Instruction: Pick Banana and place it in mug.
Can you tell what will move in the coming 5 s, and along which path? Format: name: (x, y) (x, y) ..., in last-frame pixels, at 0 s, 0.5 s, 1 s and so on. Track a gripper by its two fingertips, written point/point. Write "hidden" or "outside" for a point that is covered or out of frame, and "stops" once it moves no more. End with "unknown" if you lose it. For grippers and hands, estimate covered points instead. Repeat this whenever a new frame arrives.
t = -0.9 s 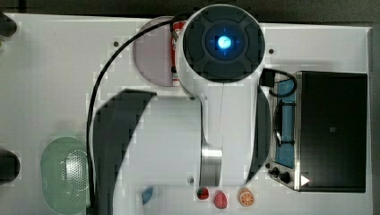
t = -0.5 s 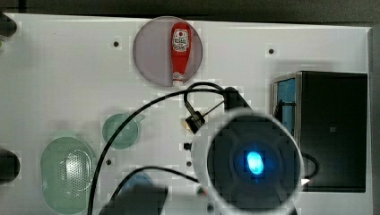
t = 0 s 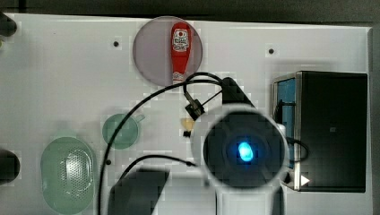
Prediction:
peeled yellow banana: (195, 127) (195, 127) hidden (197, 128) hidden hidden hidden hidden (119, 136) stops
gripper: (223, 148)/(199, 116) (208, 144)/(188, 125) (209, 143)/(189, 130) (212, 138)/(193, 128) (201, 131)/(191, 127) (206, 132)/(194, 126) (213, 114)/(199, 107) (161, 123)/(147, 120) (121, 147)/(108, 145) (106, 145)/(95, 142) (122, 146)/(107, 139)

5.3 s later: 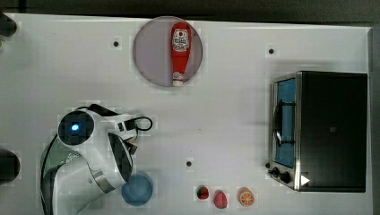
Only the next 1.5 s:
gripper: (128, 147)/(105, 137) (132, 137)/(106, 123) (185, 132)/(158, 99) (251, 149)/(232, 108)

